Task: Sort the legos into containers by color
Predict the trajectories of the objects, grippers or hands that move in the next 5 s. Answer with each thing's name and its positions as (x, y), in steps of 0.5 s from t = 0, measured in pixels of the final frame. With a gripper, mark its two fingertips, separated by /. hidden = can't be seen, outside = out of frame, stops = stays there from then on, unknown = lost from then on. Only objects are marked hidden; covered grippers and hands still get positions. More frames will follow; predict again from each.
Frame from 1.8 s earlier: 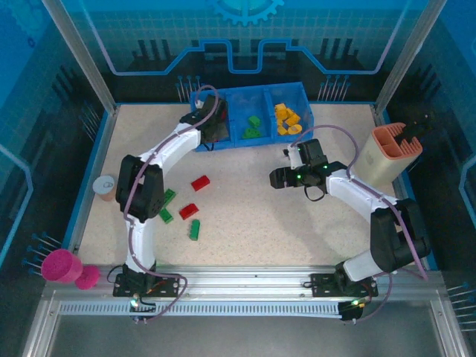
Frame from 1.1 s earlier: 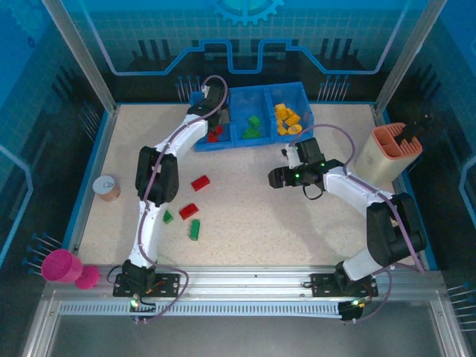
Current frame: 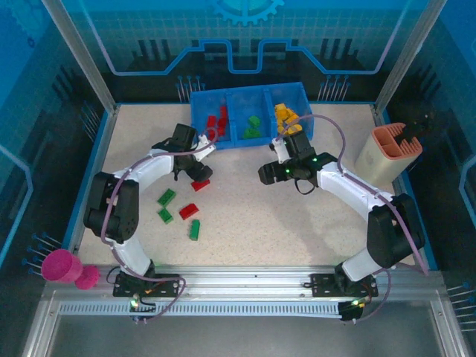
red lego brick: (200, 183) (202, 184) (205, 187) hidden hidden (212, 123) stops
green lego brick: (194, 230) (194, 230) (194, 230) (194, 230) (194, 230) (194, 230) (194, 230) (194, 230) (194, 230) (193, 229) (185, 239)
robot's left gripper: (193, 159)/(206, 173) (194, 175)/(205, 190) (200, 185)/(204, 191) (209, 131)/(214, 136) (204, 120)/(210, 124) (200, 105)/(215, 113) (174, 137)/(192, 147) (171, 196)/(185, 210) (180, 200)/(192, 214) (182, 200)/(194, 212) (182, 207)/(192, 217)
robot's right gripper: (263, 175)/(281, 168) (259, 175)/(277, 168) (260, 174)/(278, 167) (262, 178)/(281, 170) (257, 181)/(276, 173) (253, 179)/(272, 172) (253, 178)/(272, 170) (255, 179)/(275, 171) (256, 180)/(275, 172) (258, 179)/(277, 172) (260, 178)/(280, 171)

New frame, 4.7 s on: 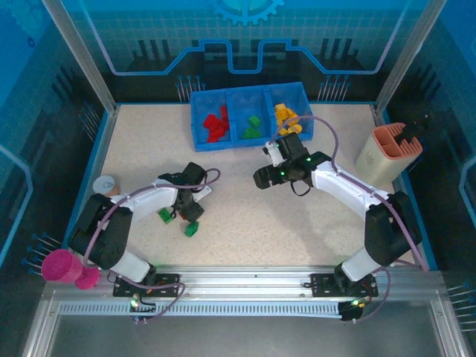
red lego brick: (188, 213) hidden hidden hidden (203, 129) stops
green lego brick: (192, 228) (180, 246) (180, 246) (180, 246) (180, 246) (180, 246) (179, 247) (178, 248) hidden hidden hidden
robot's left gripper: (183, 202)/(194, 214) (186, 210)/(192, 216) (200, 145)/(207, 150) (202, 116)/(209, 119) (199, 108)/(218, 114) (150, 82)/(180, 90) (126, 142)/(159, 151) (115, 150)/(151, 159) (128, 149)/(160, 159) (135, 148)/(166, 158) (134, 142)/(165, 152)
robot's right gripper: (259, 179)/(278, 172) (260, 178)/(280, 171) (262, 186)/(281, 178) (248, 204)/(261, 186) (229, 229)/(225, 200) (202, 253)/(189, 229) (186, 257)/(175, 236) (183, 253)/(178, 246) (211, 234)/(208, 227) (240, 162)/(243, 155) (244, 125)/(249, 119)

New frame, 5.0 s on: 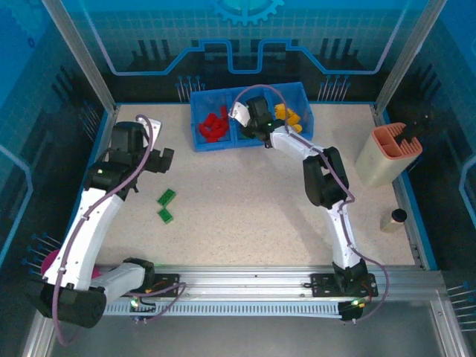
green lego brick: (167, 197) (167, 197) (167, 197) (167, 197) (167, 197) hidden hidden hidden hidden (213, 200) (214, 201)
robot's left gripper: (133, 142)/(165, 152) (134, 136)/(166, 144) (130, 134)/(163, 141) (120, 144)/(155, 152) (119, 172)/(154, 183) (125, 176)/(158, 186) (128, 175)/(160, 186) (131, 176)/(163, 186) (133, 175)/(165, 185) (136, 174)/(167, 183) (135, 175)/(166, 181)
robot's right gripper: (245, 125)/(249, 119) (245, 112)/(249, 106) (240, 122)/(249, 108) (219, 129)/(220, 110) (181, 183)/(171, 165) (171, 202)/(161, 185) (173, 208)/(164, 194) (172, 206)/(168, 200) (210, 204)/(207, 197) (214, 203)/(207, 188) (219, 205)/(210, 188)

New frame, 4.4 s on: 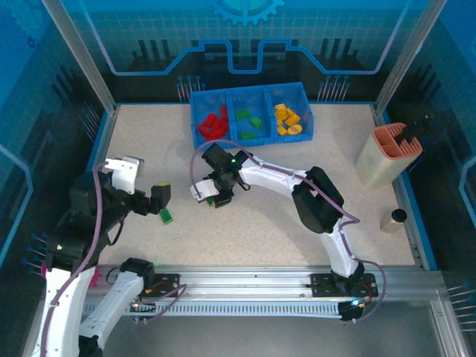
green lego brick: (213, 199) (214, 200) (215, 202) (216, 202) hidden hidden hidden (244, 120) stops
green lego brick: (165, 216) (165, 216) (165, 216) (165, 216) (165, 216) (165, 216) (165, 216) (165, 216) (174, 211) (190, 202) hidden
robot's left gripper: (135, 174)/(167, 183) (135, 175)/(166, 183) (138, 188)/(167, 184) (140, 211)/(167, 201) (144, 216)/(168, 203) (147, 220)/(171, 207) (152, 222)/(171, 211) (159, 221)/(171, 213) (160, 220)/(167, 216) (206, 180)/(213, 178) (240, 138)/(248, 137)
robot's right gripper: (215, 204)/(209, 190) (217, 203)/(209, 186) (220, 207)/(214, 193) (222, 197)/(220, 191) (242, 132)/(244, 125) (244, 120)/(247, 115) (242, 124)/(249, 108) (243, 103)/(253, 86) (274, 111)/(290, 96) (300, 151)/(330, 137) (311, 181)/(341, 172)

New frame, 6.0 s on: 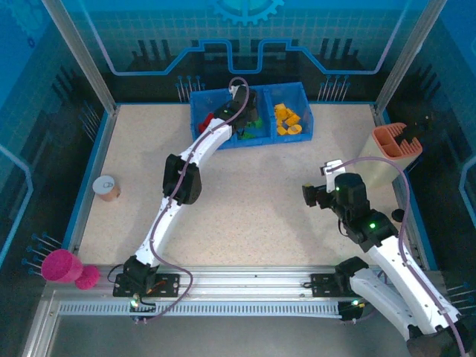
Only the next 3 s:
robot's left gripper: (241, 111)/(250, 110) (237, 98)/(253, 97) (158, 144)/(182, 142) (143, 179)/(169, 176) (152, 164)/(177, 162) stops
robot's right gripper: (309, 184)/(338, 177) (307, 179)/(336, 172) (313, 168)/(342, 164) (313, 167)/(342, 163) (315, 173)/(342, 170) (307, 173)/(332, 170) (305, 166)/(330, 161)

